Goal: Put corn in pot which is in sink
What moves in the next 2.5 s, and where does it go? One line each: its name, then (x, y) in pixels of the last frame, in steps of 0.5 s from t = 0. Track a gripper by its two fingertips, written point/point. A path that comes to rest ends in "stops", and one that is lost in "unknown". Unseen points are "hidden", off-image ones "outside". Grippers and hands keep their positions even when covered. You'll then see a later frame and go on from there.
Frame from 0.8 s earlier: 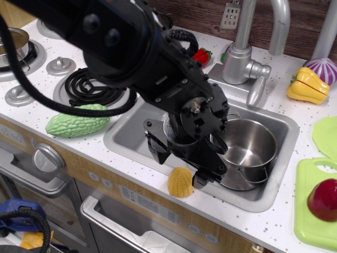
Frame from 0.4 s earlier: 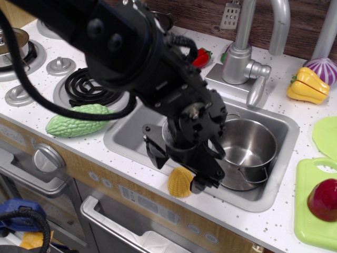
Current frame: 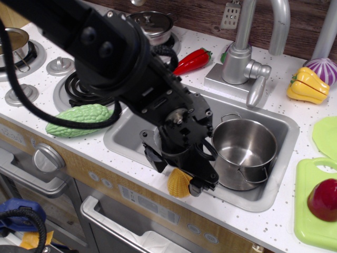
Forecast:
yellow toy corn piece: (181, 182) (178, 181) (192, 169) (222, 135) (238, 131) (239, 147)
black robot gripper: (160, 172)/(194, 195) (163, 176)/(190, 193) (181, 161)/(206, 180) (212, 129)/(236, 148) (227, 126)/(250, 143) (230, 128)/(258, 147)

